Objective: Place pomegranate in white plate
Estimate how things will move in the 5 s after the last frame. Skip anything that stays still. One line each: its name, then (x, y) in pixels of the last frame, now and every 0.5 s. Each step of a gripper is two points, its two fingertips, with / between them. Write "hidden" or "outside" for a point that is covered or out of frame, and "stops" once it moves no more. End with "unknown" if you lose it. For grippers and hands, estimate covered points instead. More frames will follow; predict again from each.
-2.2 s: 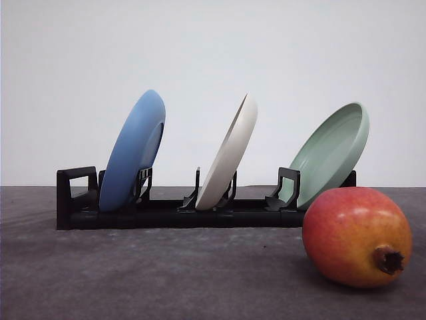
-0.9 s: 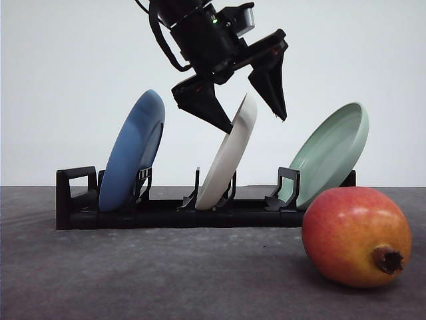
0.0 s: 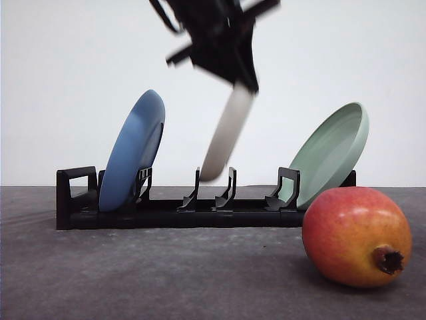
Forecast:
white plate: (229, 125) (195, 155) (162, 185) (128, 215) (129, 234) (129, 253) (130, 269) stops
pomegranate: (357, 237) (357, 237) (357, 237) (357, 237) (357, 237) (357, 237) (357, 237) (357, 237) (358, 237) (354, 221) (276, 188)
robot's left gripper: (262, 98)/(262, 98) outside outside (189, 210)/(189, 210) (181, 308)/outside (185, 233)/(237, 277) (160, 8)/outside outside outside outside outside
robot's right gripper: outside outside outside outside outside outside (361, 23)/(398, 73) (344, 93)/(394, 128) (317, 189)/(379, 212) (313, 262)/(359, 273) (228, 183)/(268, 197)

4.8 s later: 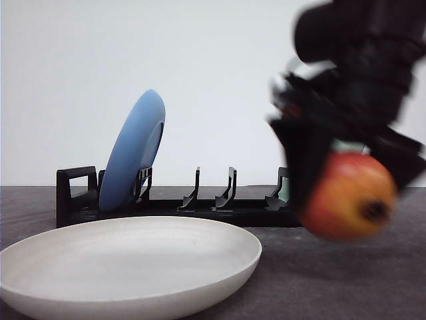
pomegranate: (347, 196) (170, 175) (156, 217) (154, 232) stops
robot's right gripper: (300, 233)/(343, 244) (121, 196)/(168, 209) (88, 251)/(156, 257) (87, 246)/(165, 253) (192, 14)/(253, 52) outside outside outside stops

